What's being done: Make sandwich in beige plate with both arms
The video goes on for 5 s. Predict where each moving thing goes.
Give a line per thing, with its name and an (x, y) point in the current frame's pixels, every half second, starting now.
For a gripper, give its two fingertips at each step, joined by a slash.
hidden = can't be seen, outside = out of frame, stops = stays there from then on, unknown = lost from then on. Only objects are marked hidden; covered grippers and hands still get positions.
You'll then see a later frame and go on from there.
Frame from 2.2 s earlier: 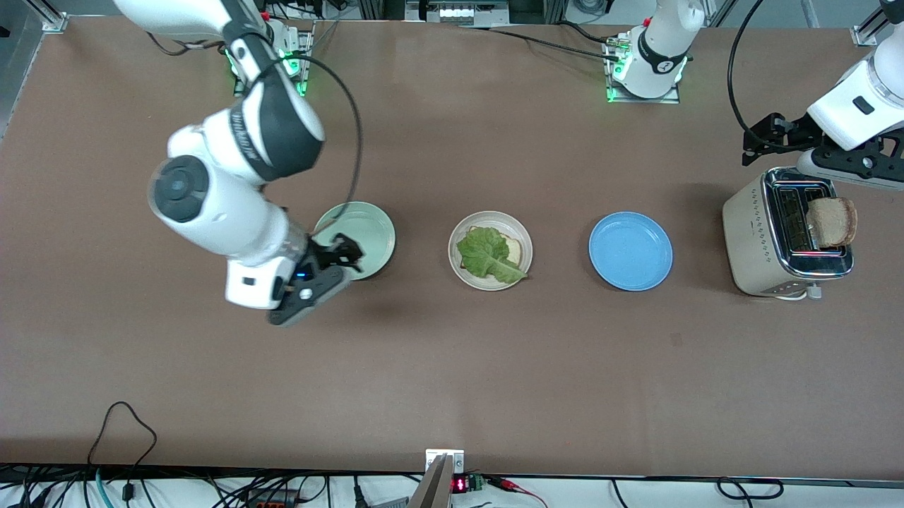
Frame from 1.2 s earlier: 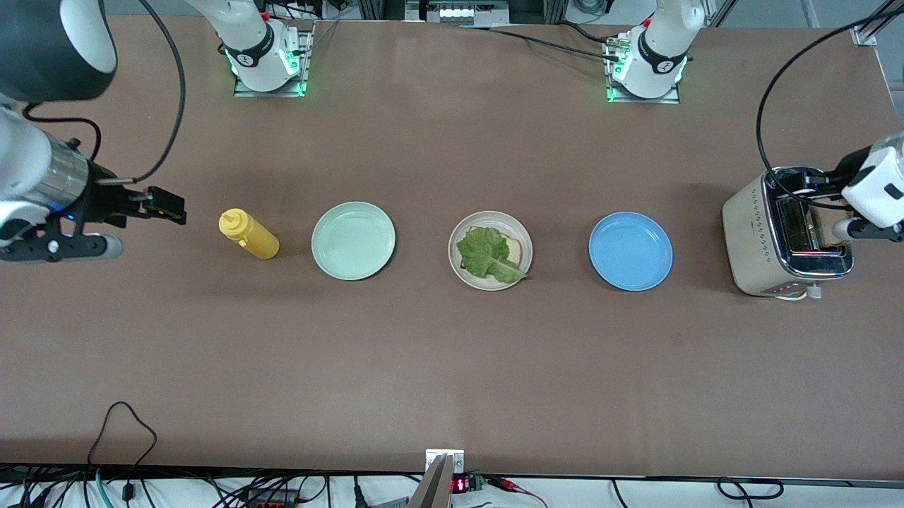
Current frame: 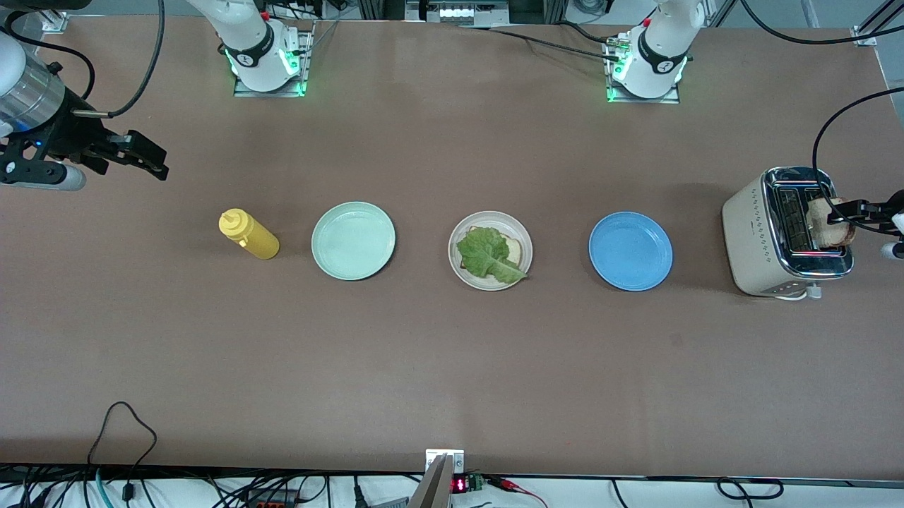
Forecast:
toasted bread slice: (828, 223) (828, 223) (827, 223) (825, 223) (819, 217) (729, 224) (597, 205) (504, 219) (491, 228) (484, 235) (482, 240)
robot's left gripper: (831, 220)/(879, 226) (826, 219)/(860, 224) (835, 220)/(843, 222) (840, 222)/(844, 222) (851, 208)/(856, 209) (749, 217)/(753, 219) (617, 205)/(620, 206) (527, 223)/(529, 223) (496, 235)/(498, 236) (503, 242)/(504, 244) (500, 245)/(501, 247)
robot's right gripper: (107, 170)/(162, 175) (101, 171)/(156, 177) (96, 171)/(152, 177) (95, 172)/(151, 178) (83, 173)/(139, 180) stops

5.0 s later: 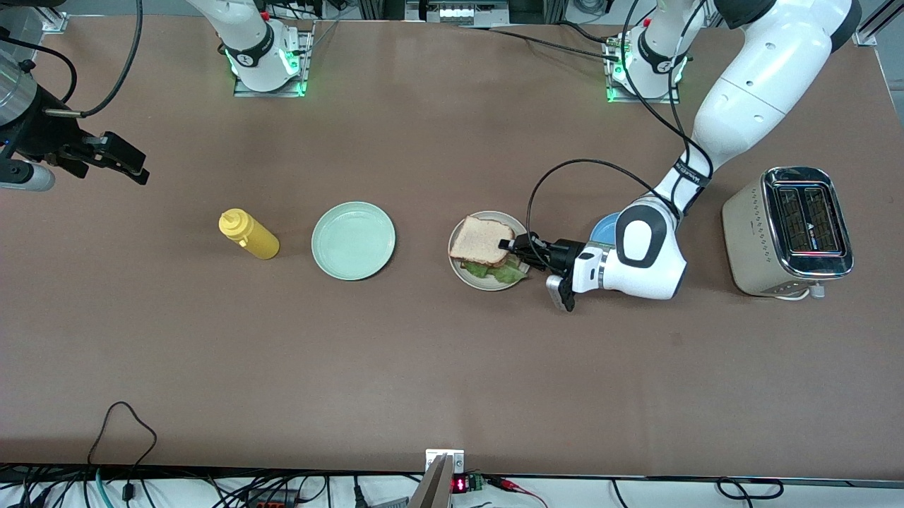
robot's left gripper: (500, 244)/(501, 246) (508, 250)/(510, 254) (516, 250)/(527, 268) (538, 245)/(555, 272) (596, 232)/(626, 258) (679, 237)/(725, 264) (722, 185)/(777, 209) (760, 178)/(818, 193) (755, 167)/(814, 178) stops

